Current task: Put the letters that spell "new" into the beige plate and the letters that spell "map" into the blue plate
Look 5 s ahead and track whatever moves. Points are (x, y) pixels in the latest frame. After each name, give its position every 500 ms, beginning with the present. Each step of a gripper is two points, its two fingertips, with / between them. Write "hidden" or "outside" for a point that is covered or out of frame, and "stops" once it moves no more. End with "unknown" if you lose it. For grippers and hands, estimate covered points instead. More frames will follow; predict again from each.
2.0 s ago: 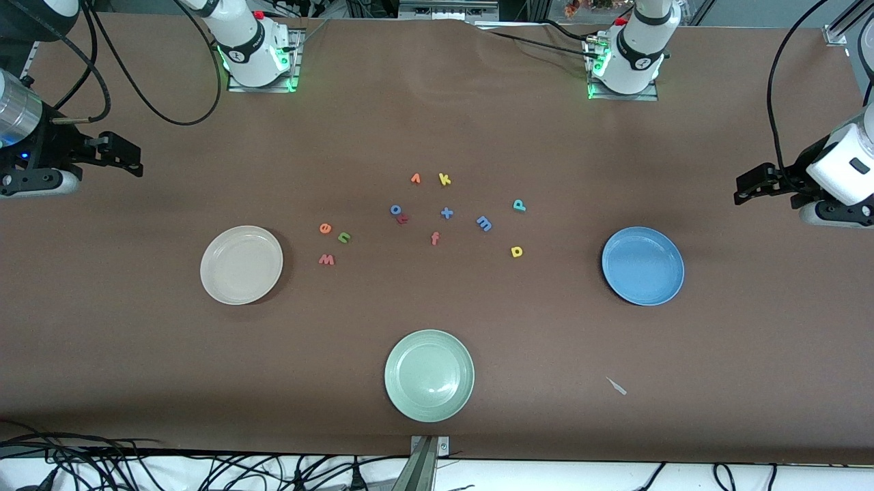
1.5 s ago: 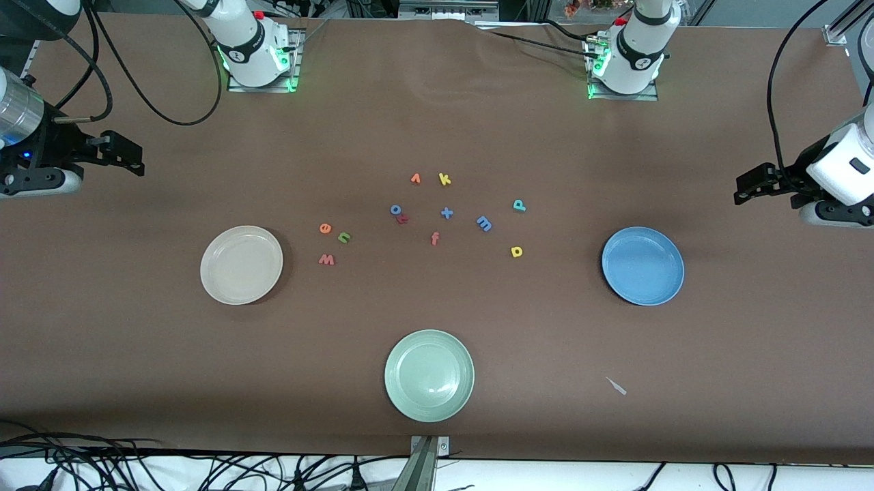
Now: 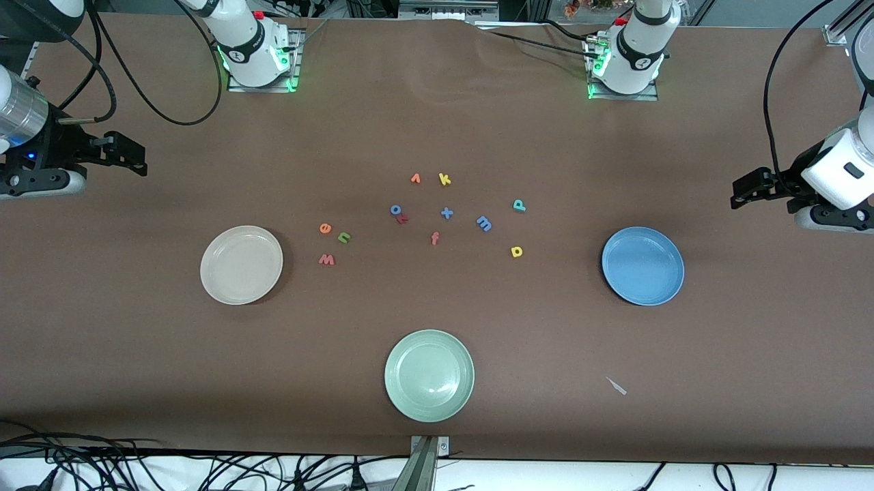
robot's left gripper: (734, 203)/(786, 206) (734, 204)/(786, 207) (734, 204)/(786, 207) (734, 204)/(786, 207) (734, 204)/(786, 207) (734, 204)/(786, 207) (734, 204)/(786, 207) (734, 204)/(786, 207) (729, 212)/(779, 215) (706, 228)/(753, 233) (613, 251)/(656, 258)
robot's right gripper: (88, 175)/(143, 171) (88, 175)/(143, 171) (89, 175)/(144, 171) (89, 175)/(144, 171) (89, 175)/(144, 171) (90, 176)/(145, 171) (90, 176)/(145, 171) (91, 175)/(145, 171) (98, 176)/(151, 171) (125, 183)/(176, 176) (171, 203)/(219, 198)

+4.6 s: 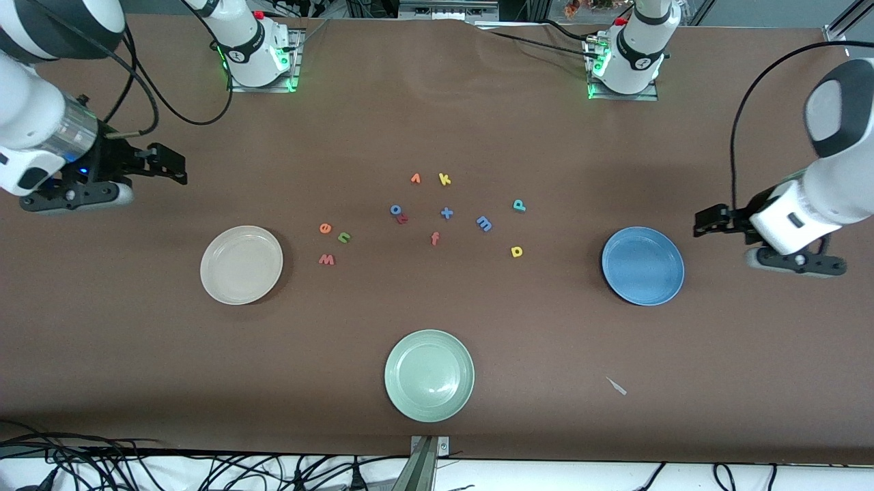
robot's left gripper: (696, 231)/(743, 237) (598, 253)/(641, 260) (529, 254)/(567, 258) (501, 253)/(536, 251) (501, 254)/(536, 252) (493, 245)/(526, 243) (500, 242)/(526, 241) (504, 243)/(521, 242) stops
robot's right gripper: (133, 186)/(183, 180) (179, 207)/(227, 202) (233, 219)/(274, 221) (285, 211)/(321, 218) (302, 216)/(335, 224) (307, 221)/(339, 229) (307, 227)/(335, 233) (311, 228)/(332, 233) (316, 230)/(327, 233) (317, 230)/(326, 232) (306, 231)/(317, 233)

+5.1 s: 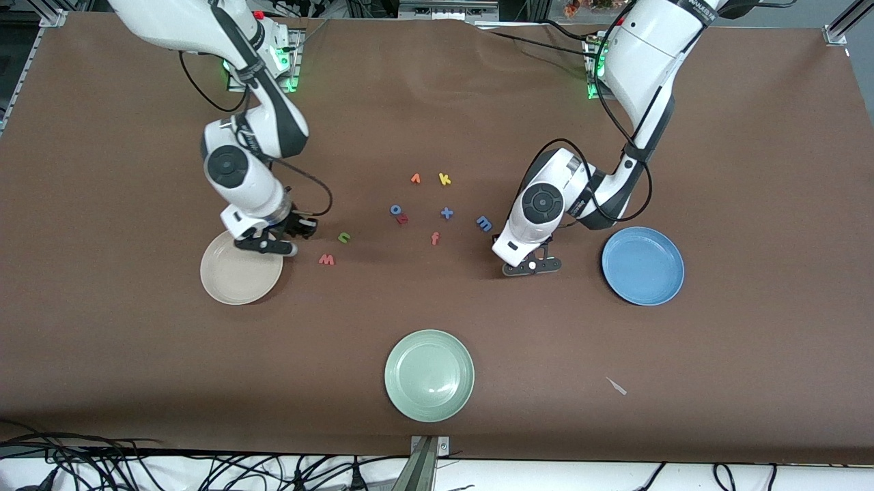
orange letter e: (309, 228) (239, 245) (238, 252) (238, 252) (238, 252) (238, 252) (238, 252) (238, 252) hidden hidden (238, 252)
red letter w: (326, 259) (326, 259) (326, 259) (326, 259) (326, 259) (326, 259) (326, 259) (313, 258) (258, 255) hidden (258, 255)
robot's left gripper: (508, 247)/(524, 245) (507, 249)/(523, 246) (507, 249)/(523, 247) (508, 249)/(520, 247) (508, 249)/(519, 248) (512, 251)/(523, 250) (529, 254)/(540, 254) (576, 259)/(588, 261) (626, 260)/(637, 264) (628, 253)/(651, 261) (599, 246)/(636, 255)
robot's right gripper: (296, 234)/(307, 235) (231, 250)/(242, 249) (236, 249)/(264, 249) (298, 245)/(325, 251) (309, 257)/(336, 262) (312, 260)/(337, 264) (318, 262)/(334, 264) (301, 262)/(316, 263) (244, 259)/(262, 258) (273, 247)/(303, 250) (323, 234)/(352, 239)

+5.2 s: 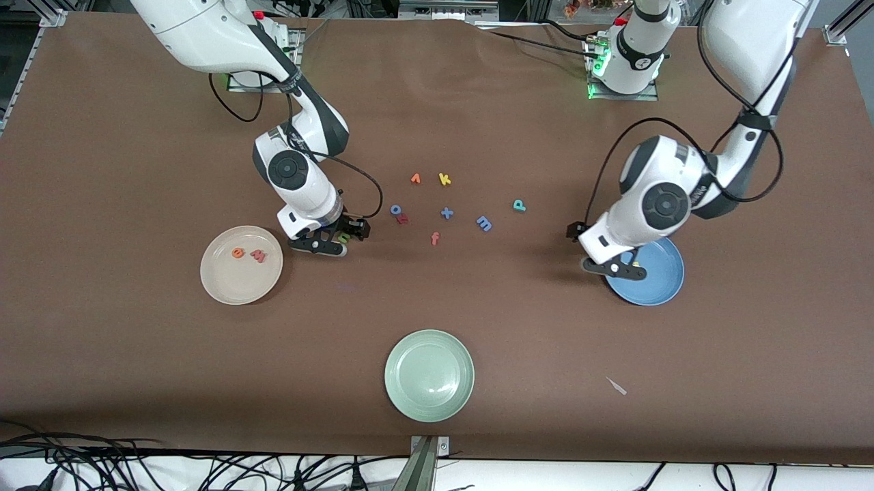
green letter n: (344, 237) (328, 240) (313, 242) (297, 244) (244, 254) stops
blue letter m: (483, 224) hidden hidden hidden hidden hidden hidden hidden hidden hidden (636, 245)
robot's left gripper: (573, 237)/(610, 243) (509, 221)/(545, 218) (480, 216)/(513, 206) (470, 223)/(499, 206) (473, 232)/(492, 216) (474, 229)/(485, 219) (477, 230)/(485, 224) (502, 238)/(511, 233) (554, 246)/(565, 244) (599, 250)/(609, 252) (626, 252)/(636, 256)
robot's right gripper: (333, 232)/(361, 237) (332, 236)/(356, 239) (338, 238)/(349, 239) (287, 249)/(299, 248) (227, 257)/(241, 255) (219, 262)/(246, 258) (208, 252)/(242, 249) (147, 198)/(199, 196) (126, 172)/(181, 171) (130, 172)/(185, 170) (135, 168)/(189, 167)

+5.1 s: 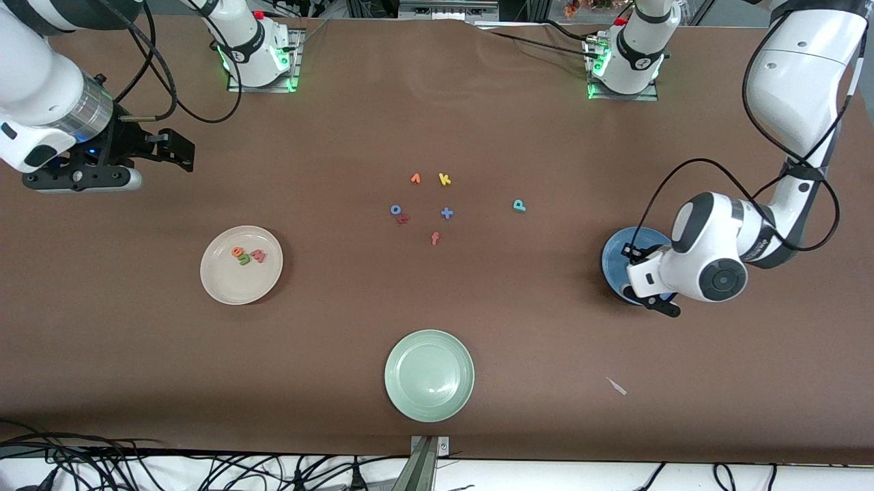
teal letter p: (519, 206) (519, 206) (519, 206) hidden hidden hidden hidden hidden hidden hidden (630, 250)
robot's left gripper: (630, 251)/(641, 256) (597, 246)/(632, 254) (553, 237)/(589, 237) (528, 222)/(562, 217) (504, 207)/(535, 202) (505, 206)/(530, 202) (513, 209)/(527, 207) (513, 209)/(526, 207) (539, 226)/(552, 224) (609, 246)/(623, 248) (639, 254)/(661, 260)

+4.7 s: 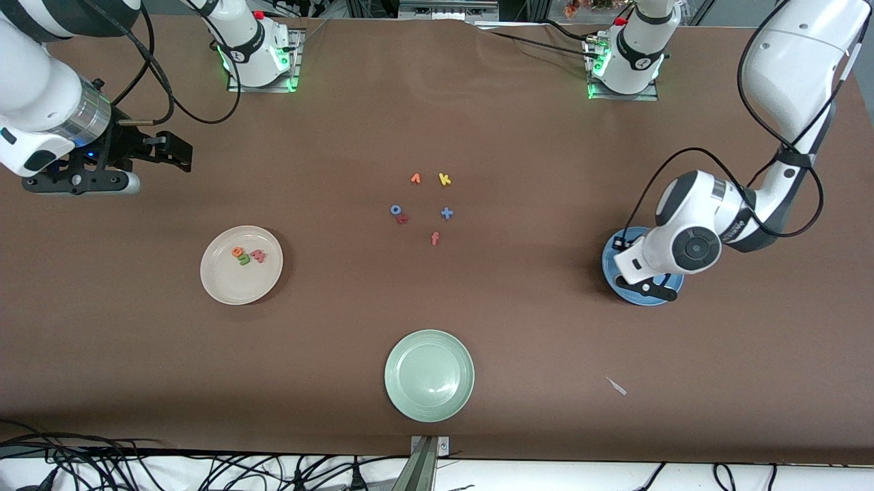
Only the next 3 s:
robot's left gripper: (624, 247)/(638, 250) (649, 257)/(681, 265) (695, 254)/(740, 259) (731, 235)/(780, 234) (722, 191)/(776, 192) (731, 181)/(785, 181) (748, 169)/(803, 167)

